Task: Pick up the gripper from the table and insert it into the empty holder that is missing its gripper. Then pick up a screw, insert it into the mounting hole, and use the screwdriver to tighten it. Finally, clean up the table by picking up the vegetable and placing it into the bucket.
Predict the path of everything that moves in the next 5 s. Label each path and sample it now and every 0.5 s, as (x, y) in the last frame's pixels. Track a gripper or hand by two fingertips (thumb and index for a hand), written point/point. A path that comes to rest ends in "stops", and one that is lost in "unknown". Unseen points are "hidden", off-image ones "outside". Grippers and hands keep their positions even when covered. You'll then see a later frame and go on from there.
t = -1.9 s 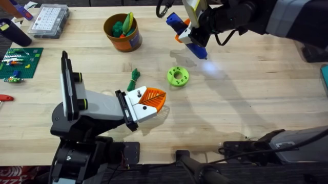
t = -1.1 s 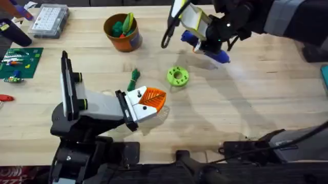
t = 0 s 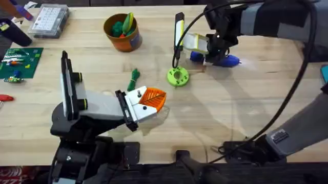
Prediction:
green toy vegetable bundle: (134, 80) (134, 80) (134, 80) (134, 80) (134, 80) (134, 80) (134, 80) (134, 80) (133, 80) (133, 79) (130, 68)
left gripper: (166, 92)/(166, 94) (165, 91)/(165, 92) (161, 86)/(162, 88) (150, 76)/(153, 78) (131, 68)/(152, 78) (109, 68)/(141, 74) (102, 72)/(136, 76) (102, 75)/(134, 78) (111, 76)/(134, 79) (121, 78)/(134, 80) (125, 68)/(131, 69)
right gripper: (204, 65)/(207, 53) (207, 65)/(217, 33) (212, 43)/(234, 13) (221, 46)/(248, 16) (226, 51)/(254, 22) (233, 61)/(260, 36) (237, 66)/(264, 44) (239, 70)/(267, 50) stops

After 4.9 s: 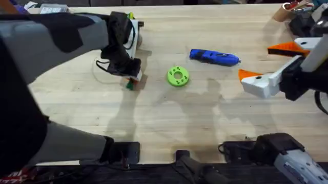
green toy vegetable bundle: (133, 79) (118, 25) stops
left gripper: (128, 79)/(133, 80) (114, 25)/(120, 26) (114, 24)/(120, 25) (107, 22)/(129, 24) (106, 37)/(133, 38) (105, 51)/(137, 53) (105, 59)/(139, 62) (105, 59)/(139, 62) (105, 59)/(139, 63) (103, 59)/(137, 62) (100, 59)/(132, 59)
right gripper: (239, 69)/(267, 49) (239, 65)/(269, 44) (239, 64)/(270, 44) (240, 63)/(270, 43) (240, 64)/(270, 44) (239, 65)/(269, 45) (239, 65)/(269, 45) (239, 65)/(269, 45) (239, 65)/(269, 45) (238, 65)/(268, 46) (237, 64)/(268, 49)
human hand: outside outside outside outside outside outside outside outside outside (211, 78)/(218, 72) (211, 70)/(222, 58)

